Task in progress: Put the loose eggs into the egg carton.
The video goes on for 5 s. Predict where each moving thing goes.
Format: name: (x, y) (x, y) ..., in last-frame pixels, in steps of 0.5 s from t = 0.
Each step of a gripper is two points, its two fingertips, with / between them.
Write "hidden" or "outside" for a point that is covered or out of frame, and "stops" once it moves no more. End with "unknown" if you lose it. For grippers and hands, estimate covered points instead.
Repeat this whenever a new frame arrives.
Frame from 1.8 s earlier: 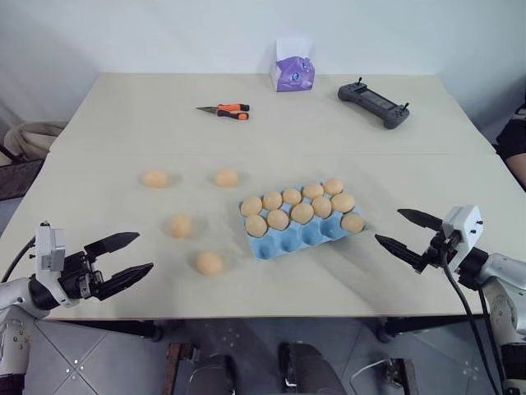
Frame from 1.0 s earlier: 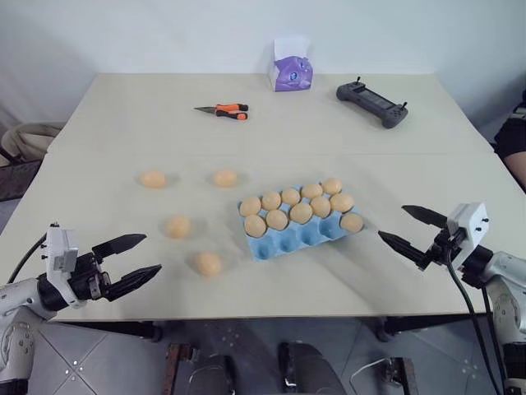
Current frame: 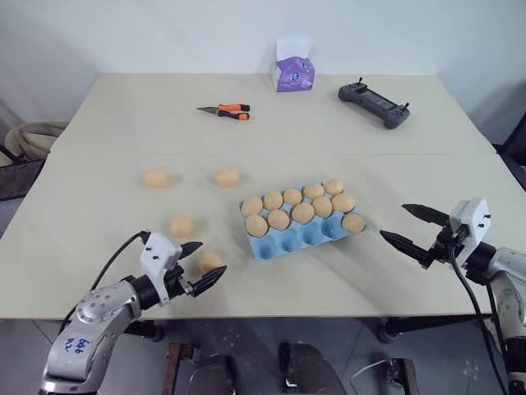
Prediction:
brown egg: (210, 263) (210, 262) (250, 245) (299, 225) (338, 209) (339, 220) (339, 228) stops
brown egg: (156, 179) (156, 179) (158, 178) (161, 177) stops
left gripper: (203, 244)/(227, 266) (212, 248)/(229, 266) (253, 233)/(269, 251) (302, 213)/(318, 233) (342, 197)/(358, 219) (346, 198)/(364, 225) (347, 187)/(367, 218) (235, 220)/(255, 250) (143, 228)/(171, 247) (145, 213)/(174, 229) (173, 210)/(197, 225)
right gripper: (402, 205)/(380, 231) (404, 209)/(381, 234) (411, 213)/(386, 237) (419, 216)/(392, 241) (426, 220)/(397, 244) (427, 222)/(397, 245) (427, 221)/(397, 244) (420, 215)/(392, 239) (413, 220)/(389, 246) (412, 215)/(388, 242) (411, 220)/(387, 246)

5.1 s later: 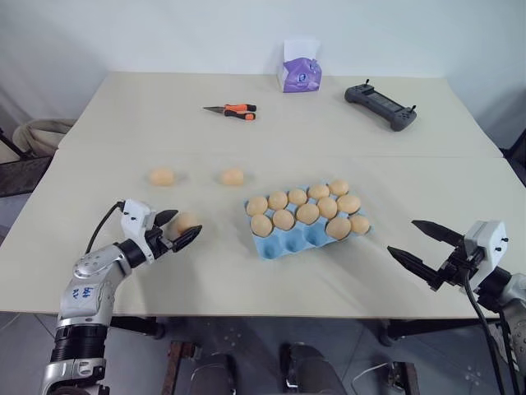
brown egg: (187, 223) (190, 216) (254, 211) (308, 212) (315, 225) (316, 233) stops
left gripper: (178, 211)/(202, 225) (185, 207)/(205, 218) (253, 201)/(270, 217) (309, 201)/(325, 219) (319, 214)/(330, 236) (322, 204)/(338, 238) (232, 223)/(249, 252) (149, 208)/(176, 226) (124, 202)/(156, 216) (112, 170)/(145, 179) (138, 161)/(167, 168)
right gripper: (411, 221)/(387, 247) (413, 222)/(389, 246) (413, 221)/(387, 244) (417, 227)/(390, 251) (420, 227)/(391, 250) (420, 225)/(391, 249) (417, 221)/(388, 244) (410, 217)/(384, 240) (407, 216)/(382, 239) (403, 218)/(379, 242) (403, 222)/(378, 246)

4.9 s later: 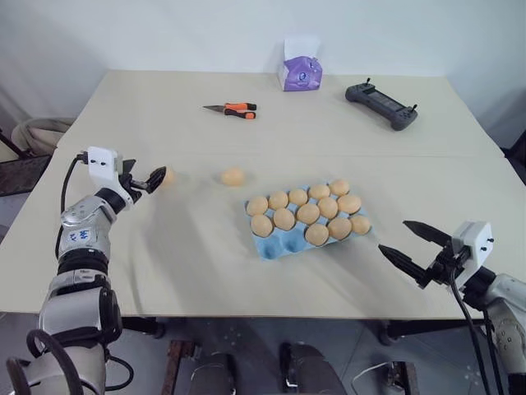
brown egg: (163, 176) (160, 176) (173, 172) (211, 182) (280, 216) (295, 228) (293, 237) stops
left gripper: (136, 160)/(165, 167) (148, 167)/(176, 173) (164, 167)/(187, 173) (205, 176)/(222, 188) (277, 203)/(288, 228) (293, 217)/(302, 240) (302, 216)/(307, 247) (239, 146)/(261, 170) (164, 183)/(195, 197) (188, 170)/(215, 185) (212, 158)/(236, 173)
right gripper: (403, 221)/(378, 245) (404, 225)/(379, 249) (406, 225)/(380, 248) (407, 229)/(381, 253) (404, 245)/(381, 275) (414, 250)/(390, 279) (415, 246)/(388, 273) (411, 239)/(386, 267) (400, 238)/(379, 265) stops

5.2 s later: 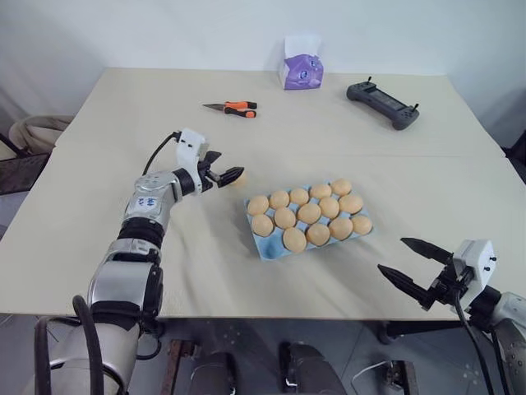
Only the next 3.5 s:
brown egg: (235, 177) (233, 176) (235, 185) (245, 203) (255, 220) (266, 229) (268, 242) (268, 243)
left gripper: (221, 153)/(244, 168) (224, 164)/(245, 175) (230, 176)/(248, 187) (242, 192)/(258, 206) (253, 208)/(268, 226) (265, 217)/(279, 235) (266, 216)/(283, 244) (218, 191)/(229, 222)
right gripper: (400, 239)/(377, 265) (404, 245)/(381, 270) (405, 243)/(381, 269) (403, 239)/(379, 264) (401, 234)/(378, 260) (404, 235)/(380, 261) (405, 242)/(382, 267) (409, 221)/(385, 249)

